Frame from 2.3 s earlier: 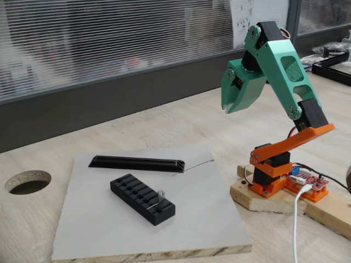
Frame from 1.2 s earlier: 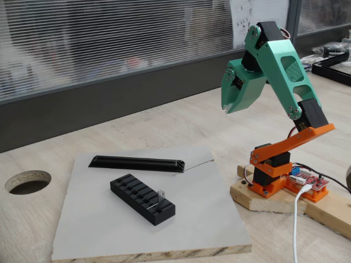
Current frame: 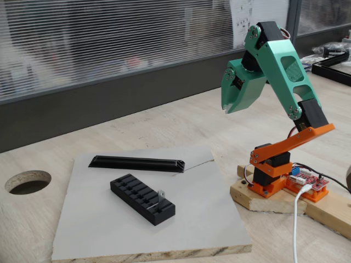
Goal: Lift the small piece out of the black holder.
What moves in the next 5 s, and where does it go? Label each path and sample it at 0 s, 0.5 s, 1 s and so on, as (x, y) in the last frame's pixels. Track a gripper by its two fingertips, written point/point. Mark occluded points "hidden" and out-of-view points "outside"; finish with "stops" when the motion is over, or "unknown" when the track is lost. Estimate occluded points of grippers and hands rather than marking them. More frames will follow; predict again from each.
gripper: (246, 118)/(245, 117) (246, 118)/(245, 117) (246, 118)/(245, 117) (246, 118)/(245, 117) (246, 118)/(245, 117) (246, 118)/(245, 117) (246, 118)/(245, 117) (246, 118)/(245, 117) (245, 118)/(245, 117) (231, 125)/(230, 125) (223, 137)/(222, 137)

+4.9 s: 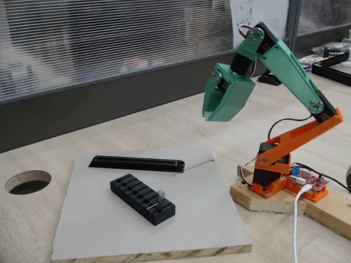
gripper: (225, 132)/(225, 131) (198, 154)/(197, 153) (183, 160)/(182, 159) (190, 167)/(189, 166) (192, 171)/(191, 170) (183, 184)/(173, 176) (186, 192)/(174, 183) (183, 196)/(172, 188) stops

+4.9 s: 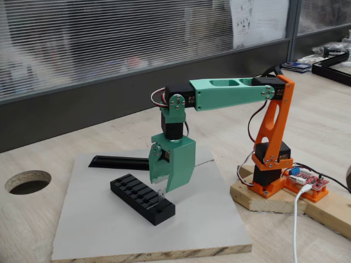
small metal L-bracket: (158, 201) (158, 201) (158, 201) (158, 201) (158, 201) (158, 201) (158, 201) (158, 201) (158, 203) (158, 203) (158, 190)
gripper: (183, 197)/(173, 187) (188, 208)/(177, 199) (188, 208)/(177, 199) (186, 206)/(176, 197) (186, 203)/(176, 194) (186, 203)/(176, 194) (186, 203)/(176, 194) (186, 203)/(176, 194) (185, 203)/(183, 200) (185, 202)/(184, 201) (182, 192)/(181, 191)

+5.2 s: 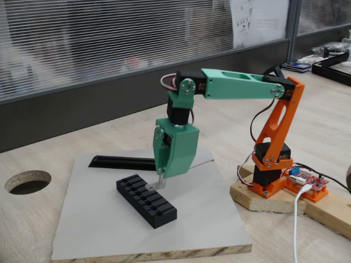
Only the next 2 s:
small metal L-bracket: (157, 183) (155, 144) (159, 126) (164, 115) (165, 113)
gripper: (179, 184)/(178, 183) (174, 153)/(174, 152) (176, 138)/(176, 137) (181, 125)/(180, 124) (181, 125)/(180, 123)

